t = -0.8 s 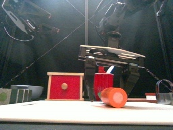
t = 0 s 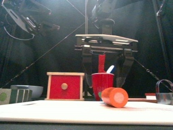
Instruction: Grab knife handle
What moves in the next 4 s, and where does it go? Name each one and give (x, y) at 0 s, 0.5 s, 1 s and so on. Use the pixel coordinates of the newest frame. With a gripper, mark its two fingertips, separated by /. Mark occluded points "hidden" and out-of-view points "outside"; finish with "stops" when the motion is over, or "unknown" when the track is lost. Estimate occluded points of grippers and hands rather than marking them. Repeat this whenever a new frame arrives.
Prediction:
left gripper: (50, 13)/(59, 28) (52, 12)/(60, 27) (54, 11)/(61, 27) (56, 16)/(62, 30) (57, 18)/(62, 32) (57, 18)/(62, 32) (56, 20)/(61, 33) (55, 22)/(60, 35) (54, 23)/(59, 36)
right gripper: (90, 87)/(118, 88) (101, 74)/(120, 80) (113, 61)/(121, 71) (118, 50)/(121, 62) (118, 42)/(123, 56) (117, 41)/(121, 53) (112, 45)/(114, 55) (104, 54)/(106, 64) (101, 60)/(105, 68)

